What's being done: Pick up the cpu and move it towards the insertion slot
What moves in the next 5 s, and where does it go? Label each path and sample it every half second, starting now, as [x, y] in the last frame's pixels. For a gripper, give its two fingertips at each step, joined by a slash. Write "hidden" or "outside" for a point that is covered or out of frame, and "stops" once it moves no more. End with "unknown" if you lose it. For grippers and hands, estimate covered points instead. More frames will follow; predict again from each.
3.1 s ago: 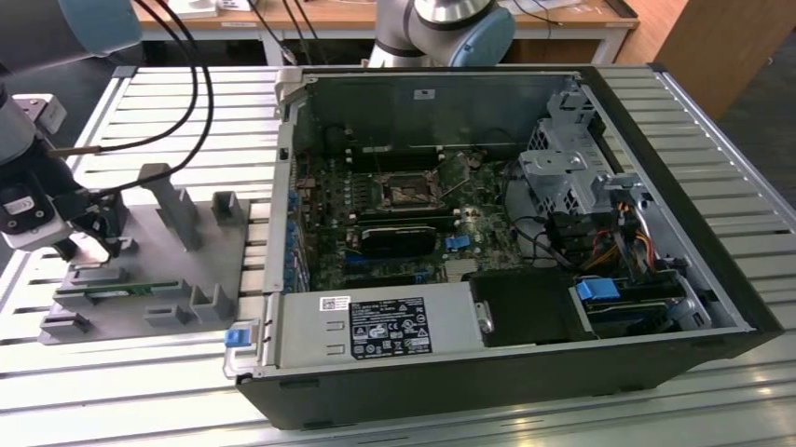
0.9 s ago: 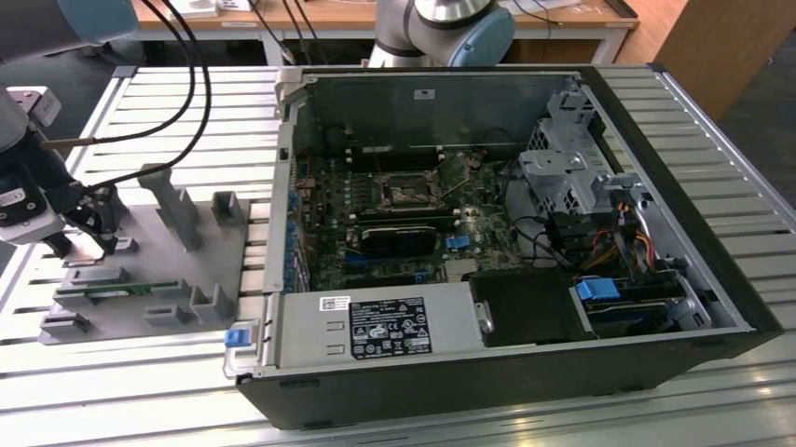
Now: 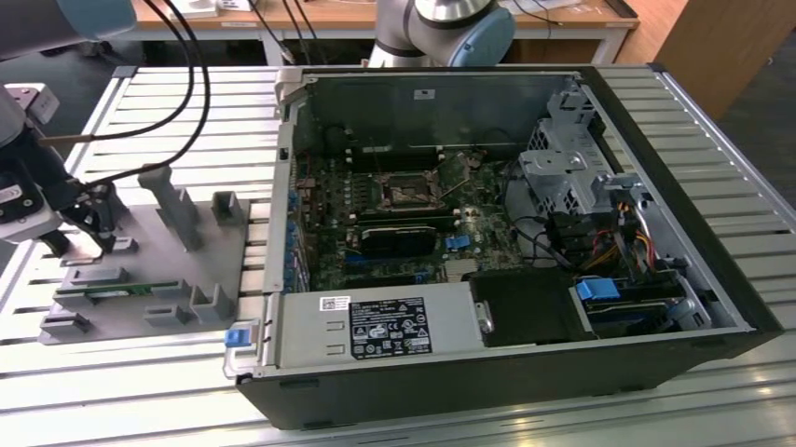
silver square CPU: [82, 248] [81, 248] [79, 247] [77, 245] [75, 244] [74, 243] [72, 242] [70, 241] stops
gripper: [106, 247]/[66, 250] [105, 246]/[65, 249] [104, 245]/[64, 248] [103, 244]/[62, 247] [101, 243]/[61, 246] [100, 242]/[59, 244] [99, 240]/[57, 243] [97, 239]/[56, 242] [96, 238]/[54, 240] stops

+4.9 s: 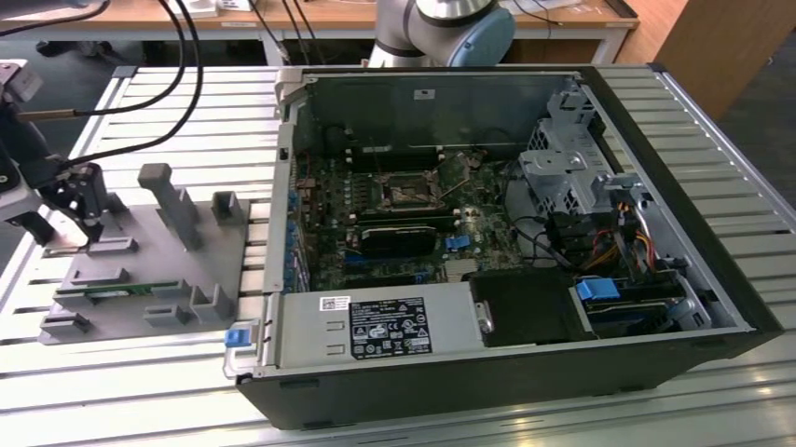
silver square CPU: [65, 238] [63, 238] [62, 237] [60, 235] [58, 234] [57, 233] [54, 230] [51, 227] [48, 224] [45, 222] [41, 219]
gripper: [93, 235]/[51, 238] [91, 234]/[49, 237] [90, 233]/[48, 236] [89, 233]/[46, 235] [87, 232]/[44, 235] [85, 231]/[42, 234] [83, 230]/[39, 233] [80, 228]/[36, 231] [76, 223]/[32, 226] [73, 220]/[28, 223] [69, 215]/[23, 218]

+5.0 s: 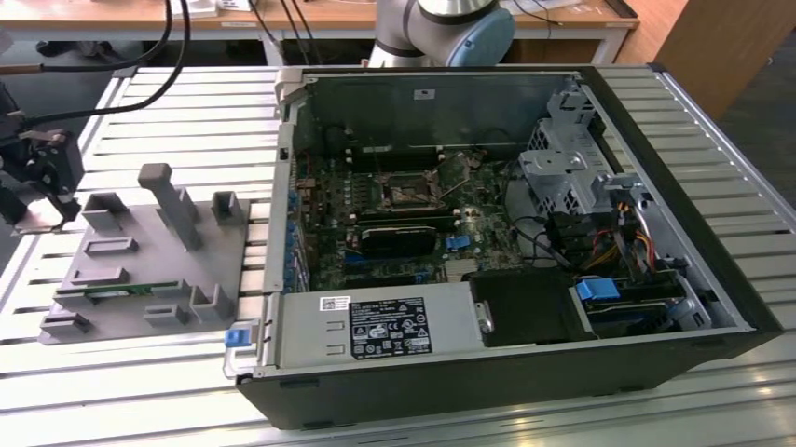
silver square CPU: [41, 219] [38, 215] [35, 214] [34, 212] [30, 209] [27, 206] [24, 202] [22, 200] [20, 198] stops
gripper: [69, 215]/[23, 218] [67, 213]/[20, 215] [65, 211]/[19, 214] [64, 210]/[17, 212] [60, 205]/[12, 208] [57, 202]/[9, 205] [55, 200]/[7, 203] [53, 198]/[4, 200] [51, 196]/[2, 199] stops

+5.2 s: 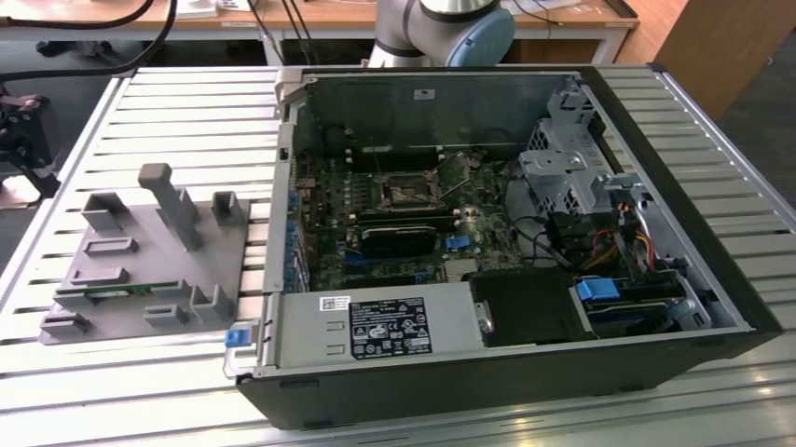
silver square CPU: [16, 192] [13, 190] [11, 187] [9, 184] [6, 181] [4, 177] [2, 173] [0, 170] [0, 166] stops
gripper: [47, 191]/outside [45, 189]/outside [43, 187]/outside [40, 184]/outside [37, 180]/outside [34, 177]/outside [31, 174]/outside [28, 171]/outside [24, 166]/outside [20, 162]/outside [16, 158]/outside

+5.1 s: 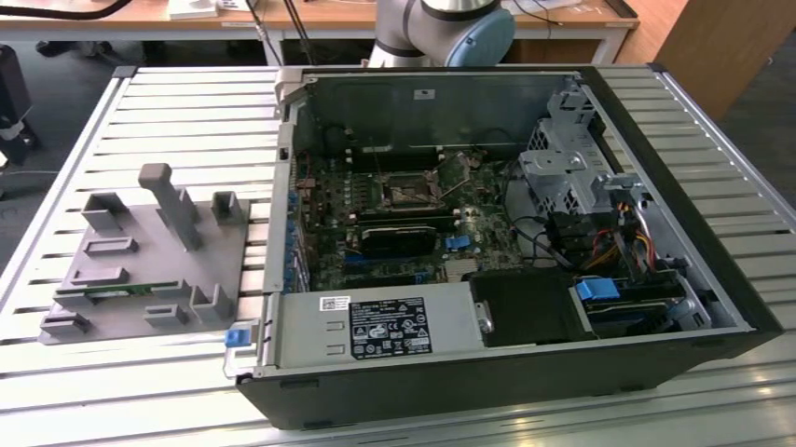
gripper: [16, 157]/outside [12, 153]/outside [8, 148]/outside [5, 144]/outside [2, 141]/outside outside outside outside outside outside outside

